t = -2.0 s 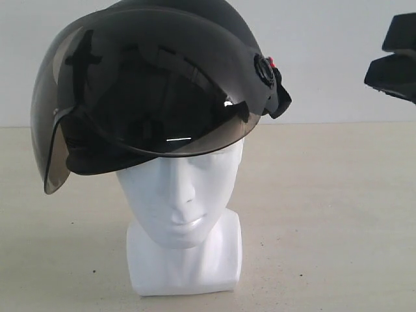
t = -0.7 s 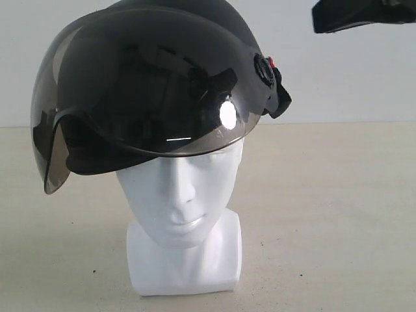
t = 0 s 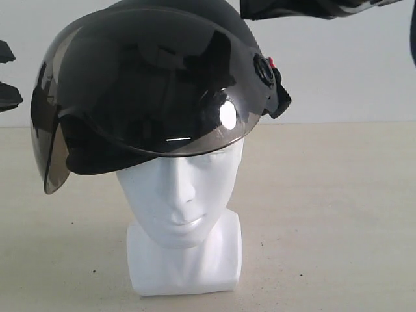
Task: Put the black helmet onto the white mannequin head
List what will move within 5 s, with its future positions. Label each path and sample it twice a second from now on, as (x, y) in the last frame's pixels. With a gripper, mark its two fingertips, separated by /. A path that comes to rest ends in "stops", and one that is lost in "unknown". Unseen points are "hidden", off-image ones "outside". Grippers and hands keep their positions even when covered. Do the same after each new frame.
black helmet with tinted visor: (158, 86) (155, 84) (157, 90) (161, 93) stops
left gripper: (21, 98)/(12, 55) (47, 75)/(34, 31) (60, 53)/(59, 27) (71, 38)/(77, 20) (67, 27)/(68, 14) outside outside outside (48, 21)/(51, 5) outside outside
right gripper: (242, 14)/(241, 3) (242, 38)/(246, 23) (262, 71)/(248, 38) (281, 85)/(256, 48) (310, 93)/(287, 63) (348, 152)/(338, 129) (316, 96)/(310, 73) outside outside outside (358, 160)/(333, 143)

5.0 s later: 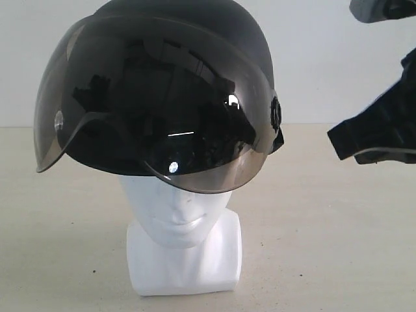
black helmet with tinted visor: (160, 93) (159, 93) (159, 93) (171, 91) (174, 91) (174, 91) (174, 92) (175, 92) (175, 93) (175, 97) (175, 101)
left gripper: outside outside outside (86, 36)/(88, 23) (73, 16)/(75, 3) outside outside outside (127, 25)/(129, 6) (127, 34)/(128, 16) (126, 45)/(127, 27)
right gripper: (358, 160)/(333, 143) (254, 81)/(265, 26) outside outside outside outside outside outside (199, 3)/(203, 0) (207, 13)/(209, 5) (216, 26)/(216, 12)

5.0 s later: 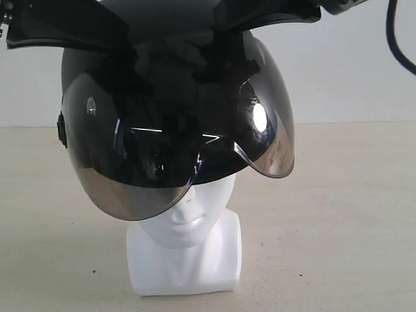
black helmet with tinted visor: (175, 101) (171, 109) (169, 115) (167, 119) (165, 122) (166, 123) (167, 123) (175, 121) (169, 121) (175, 121) (182, 120)
left gripper: (126, 45)/(127, 27) (123, 40)/(124, 19) (112, 41)/(114, 20) (98, 49)/(101, 29) (86, 56)/(89, 37) (83, 57)/(86, 38) (79, 58)/(83, 40) (73, 89)/(31, 33) (81, 61)/(73, 31) (89, 61)/(32, 10) (93, 78)/(31, 8)
right gripper: (216, 26)/(216, 12) (228, 53)/(246, 7) (242, 80)/(268, 20) (255, 102)/(276, 49) (266, 116)/(283, 68) (267, 98)/(290, 49) (267, 81)/(298, 30) (267, 78)/(299, 26) stops

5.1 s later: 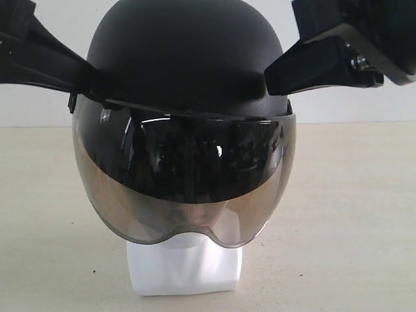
black helmet with tinted visor: (183, 120) (182, 120) (181, 119) (182, 118) (179, 118) (173, 120) stops
left gripper: (94, 81)/(34, 9) (92, 91)/(32, 21) (91, 100)/(31, 33) (87, 118)/(31, 54) (59, 105)/(23, 65) (48, 69)/(32, 42) (73, 71)/(72, 31) (69, 73)/(73, 35) (65, 64)/(56, 21) outside outside
right gripper: (267, 82)/(298, 25) (270, 105)/(300, 51) (273, 127)/(302, 78) (275, 142)/(303, 98) (294, 103)/(318, 56) (303, 64)/(311, 11) (278, 67)/(272, 15) (274, 57)/(272, 5) (276, 46)/(291, 1) outside outside

